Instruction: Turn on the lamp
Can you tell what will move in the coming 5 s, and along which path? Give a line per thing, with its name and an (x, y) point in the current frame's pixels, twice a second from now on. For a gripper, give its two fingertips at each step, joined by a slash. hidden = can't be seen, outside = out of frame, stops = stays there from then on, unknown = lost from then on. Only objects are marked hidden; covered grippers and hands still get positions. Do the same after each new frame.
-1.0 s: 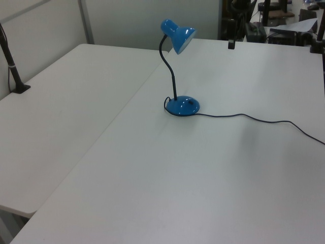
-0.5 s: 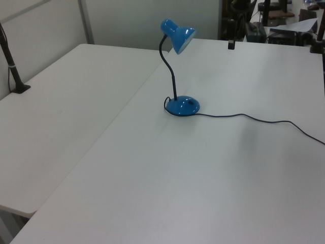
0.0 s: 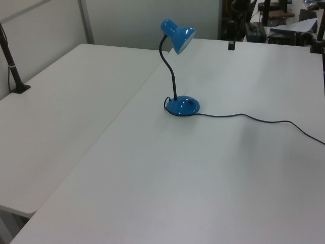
gripper: (238, 40)/(232, 50) (235, 47)/(234, 49) (235, 50)/(235, 50) (233, 71)/(233, 71) (213, 88)/(213, 88) (199, 93)/(199, 93) (191, 96)/(191, 96) (189, 99)/(189, 99) stops

